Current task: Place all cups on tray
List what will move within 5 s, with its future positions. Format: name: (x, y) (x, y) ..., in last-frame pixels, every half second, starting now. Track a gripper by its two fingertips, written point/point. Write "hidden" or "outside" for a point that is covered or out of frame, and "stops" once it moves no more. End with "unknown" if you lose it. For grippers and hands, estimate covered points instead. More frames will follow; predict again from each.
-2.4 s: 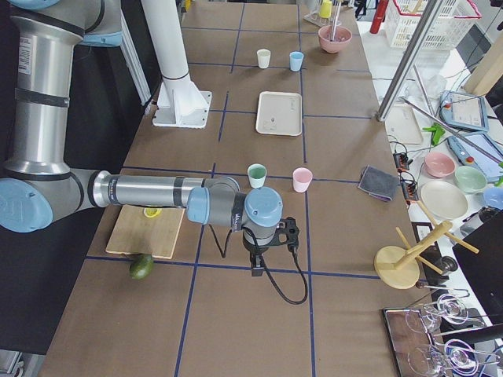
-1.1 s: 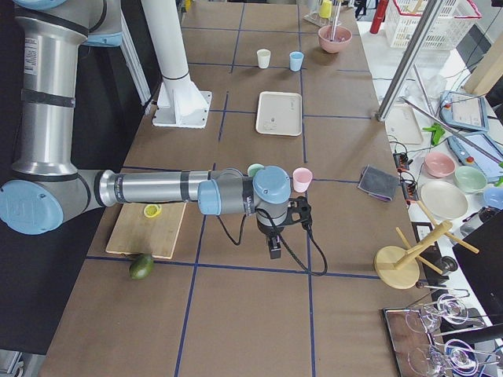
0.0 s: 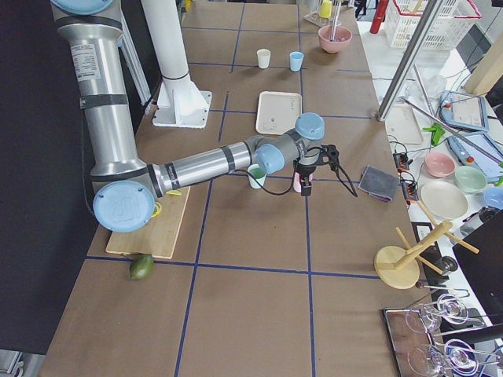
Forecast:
pink cup: (302, 180) (302, 180) (302, 180) (302, 180) (303, 175) (303, 157) (300, 135) (296, 128) (292, 121) stops
robot's left gripper: outside outside outside outside outside outside outside outside outside outside/(284, 4) (277, 19)/(276, 26)
robot's right gripper: (301, 173)/(304, 193) (300, 175)/(303, 195) (299, 177)/(302, 195) (301, 182)/(303, 194) (304, 181)/(304, 182) (302, 153)/(302, 154) (295, 127)/(295, 127) (290, 124)/(289, 124) (295, 118)/(291, 127) (309, 130)/(308, 147) (308, 169)/(313, 189)

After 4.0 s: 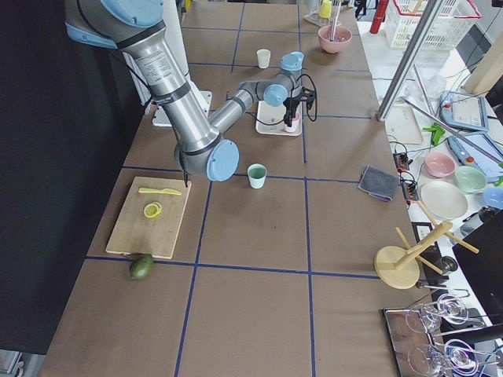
cream cup: (263, 58) (263, 58) (263, 58) (263, 58) (263, 58) (265, 59) (266, 59) (270, 61) (271, 79) (271, 86) (271, 91)
robot's left gripper: outside outside/(284, 2) (278, 17)/(277, 24) (268, 35)/(269, 43) (264, 42)/(266, 51) (265, 50)/(266, 54) (266, 52)/(266, 52) (271, 56)/(271, 56) (269, 79)/(269, 79) (269, 86)/(269, 87) (266, 77)/(273, 85)
robot's right gripper: (294, 118)/(291, 127) (308, 128)/(306, 145) (309, 166)/(314, 185) (302, 182)/(309, 203) stops

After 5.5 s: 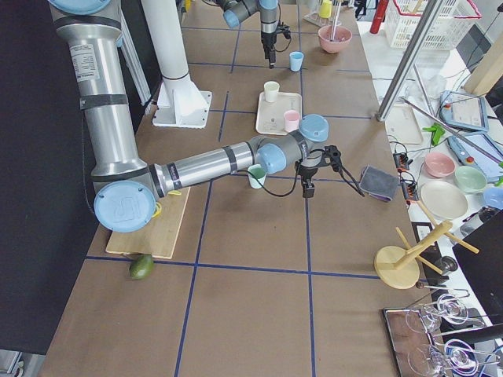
green cup: (257, 176) (257, 176) (257, 176) (257, 176) (257, 176) (258, 172) (264, 153) (268, 135) (267, 128) (266, 121) (266, 120)
robot's left gripper: (269, 58)/(273, 67) (271, 42)/(271, 52) stops
robot's right gripper: (300, 175)/(305, 196) (280, 164)/(281, 185) (261, 163)/(259, 181) (256, 167)/(254, 184) (256, 171)/(254, 186) (258, 177)/(257, 181) (264, 160)/(263, 161) (266, 129)/(266, 130) (266, 119)/(266, 119) (264, 120)/(262, 124) (271, 116)/(265, 127)

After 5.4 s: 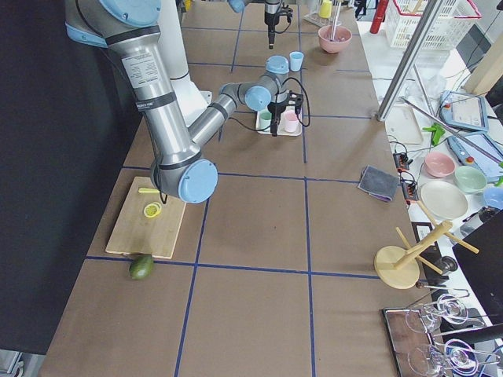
blue cup: (296, 61) (296, 61) (296, 61) (296, 61) (296, 61) (297, 61) (298, 64) (298, 71) (298, 78) (293, 91) (294, 92)
robot's left gripper: (272, 38)/(272, 47) (283, 29)/(285, 39) (290, 35)/(292, 43) (295, 42)/(298, 50) (296, 46)/(299, 53) (296, 50)/(298, 55) (298, 54)/(298, 55) (300, 59)/(301, 59) (296, 76)/(296, 76) (293, 84)/(294, 85) (288, 77)/(294, 83)
robot's right gripper: (278, 121)/(275, 135) (283, 148)/(284, 165) (278, 167)/(282, 186) stops

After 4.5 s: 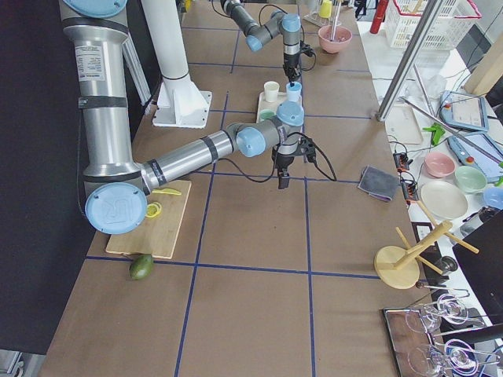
robot's left gripper: (293, 84)/(294, 85) (288, 76)/(293, 82) (282, 45)/(284, 55) (287, 11)/(284, 19) outside/(283, 1) outside outside stops
robot's right gripper: (278, 169)/(281, 188) (278, 168)/(281, 188) (276, 168)/(280, 187) (278, 170)/(282, 190) (274, 193)/(281, 214) (264, 223)/(269, 249) (250, 239)/(251, 267) stops

